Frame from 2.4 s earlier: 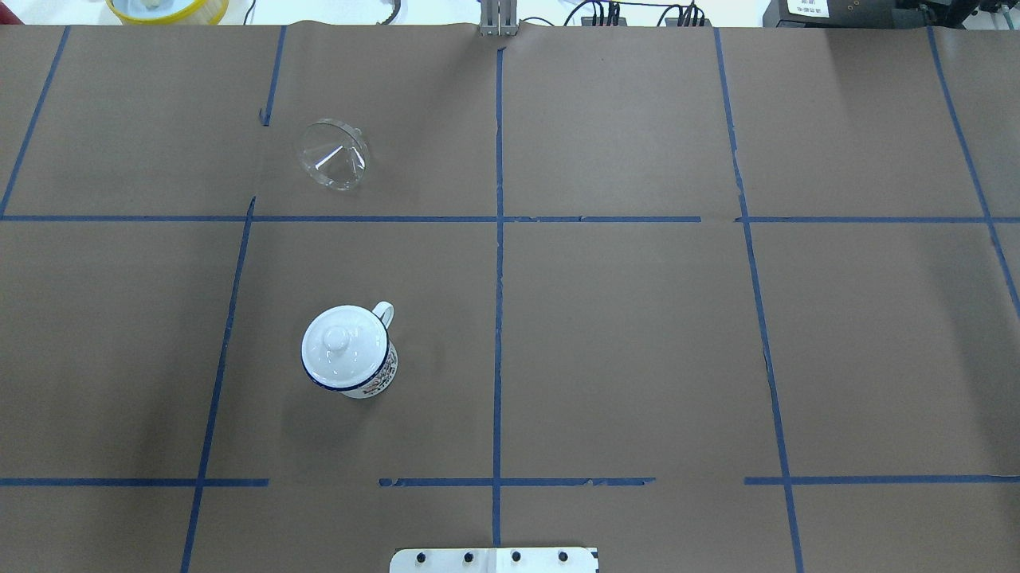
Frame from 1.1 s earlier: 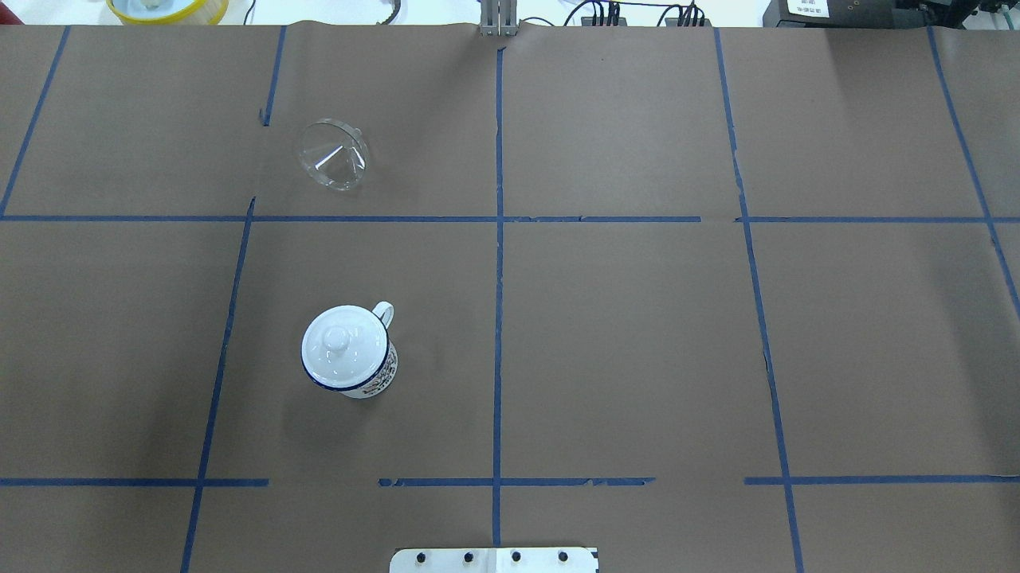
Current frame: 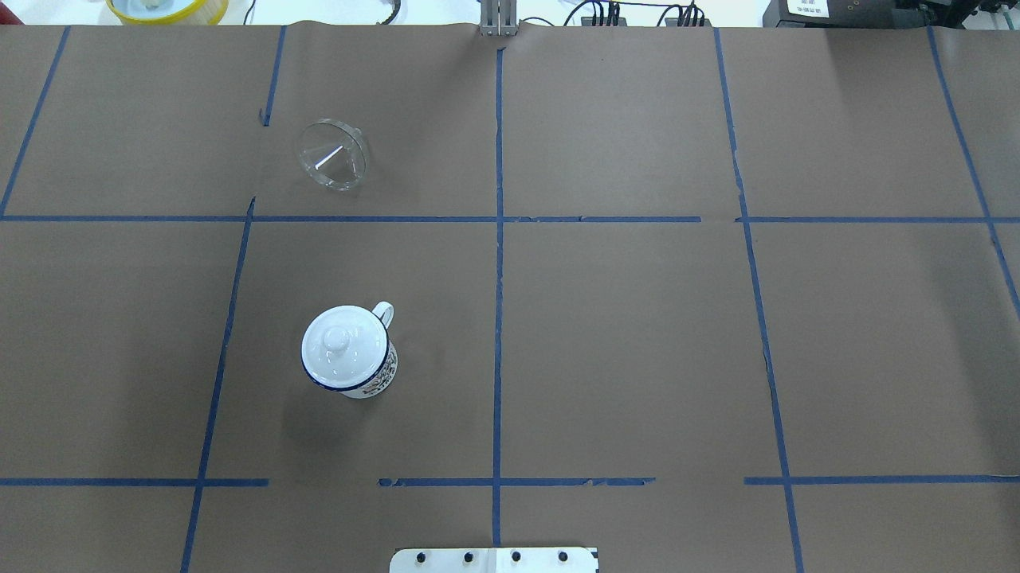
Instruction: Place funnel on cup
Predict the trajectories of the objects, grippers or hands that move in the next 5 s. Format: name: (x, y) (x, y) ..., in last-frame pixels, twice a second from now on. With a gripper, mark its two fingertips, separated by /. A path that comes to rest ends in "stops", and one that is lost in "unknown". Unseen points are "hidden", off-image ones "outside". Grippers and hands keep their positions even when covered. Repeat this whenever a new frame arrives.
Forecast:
white round lid with knob: (344, 345) (344, 345) (344, 345) (344, 345) (344, 345) (344, 345) (344, 345) (344, 345) (344, 345) (330, 338) (271, 299)
robot's left gripper: outside (2, 137)/(85, 137) (172, 237)/(252, 229) (263, 305)/(338, 300) (297, 334)/(367, 330) (306, 333)/(368, 331) (313, 335)/(364, 334) (313, 335)/(359, 334) (318, 335)/(355, 334) (317, 329)/(344, 328) (242, 271)/(272, 272)

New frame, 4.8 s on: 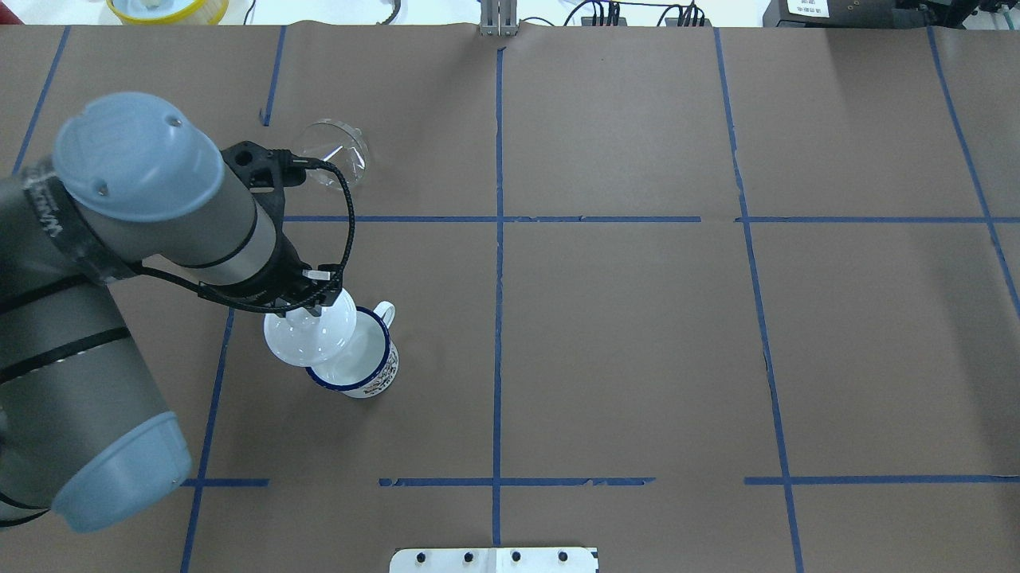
white round lid with knob: (309, 326) (234, 272) (226, 266) (244, 267) (255, 276) (274, 292) (292, 298) stops
robot's left gripper: (286, 308)/(314, 307) (207, 250)/(237, 254) (204, 252)/(231, 257) (225, 254)/(249, 258) (235, 261)/(258, 265) (249, 281)/(272, 284) (238, 284)/(296, 293) (235, 239)/(299, 228) (264, 181)/(309, 138) (307, 169)/(339, 121) (327, 164)/(356, 118)

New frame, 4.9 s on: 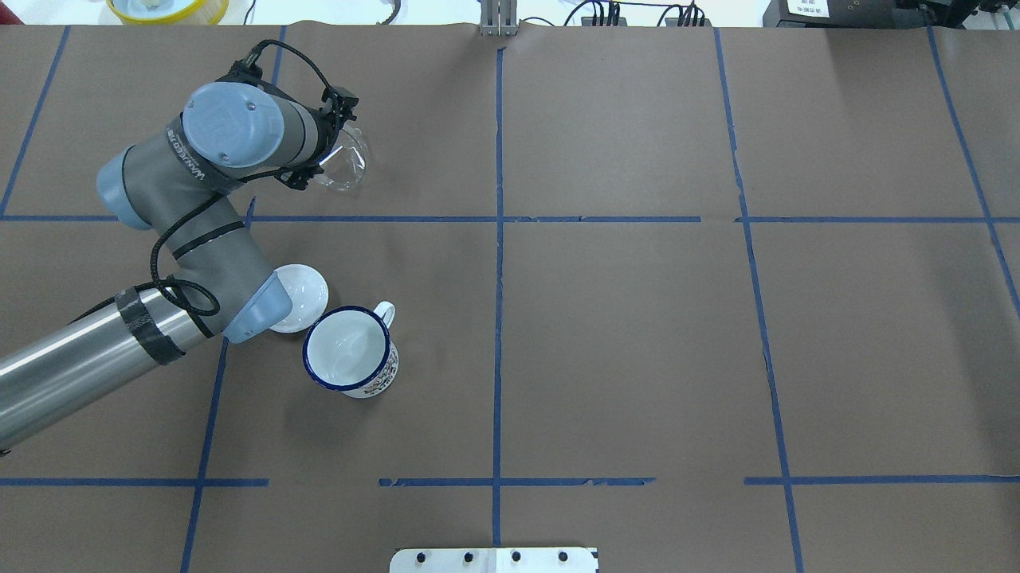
clear glass funnel: (335, 154) (341, 153) (347, 151) (348, 160) (329, 211) (309, 263) (310, 305) (319, 343) (327, 352) (334, 350) (340, 348)
robot's left gripper: (325, 165)/(354, 118) (338, 154)/(359, 121) (356, 133)/(359, 129) (368, 121)/(371, 117) (341, 155)/(345, 150) (344, 261)/(350, 258) (354, 327)/(360, 324) (361, 329)/(366, 327) (367, 338)/(375, 335) (343, 332)/(402, 308) (363, 313)/(430, 290)

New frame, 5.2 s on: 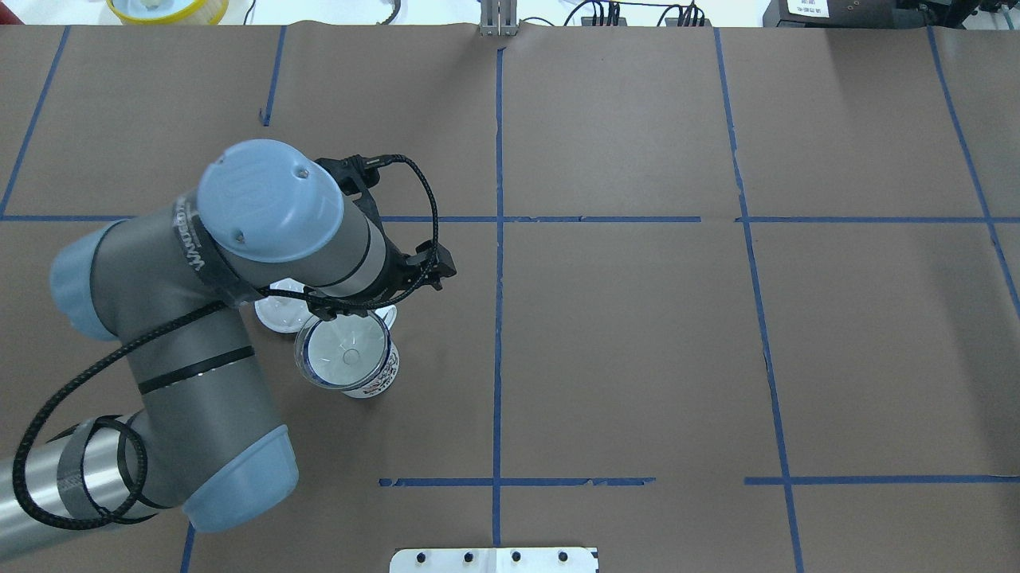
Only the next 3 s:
robot's left gripper: (362, 294)/(430, 271) (245, 182)/(319, 166) (47, 132)/(122, 139) outside outside outside outside

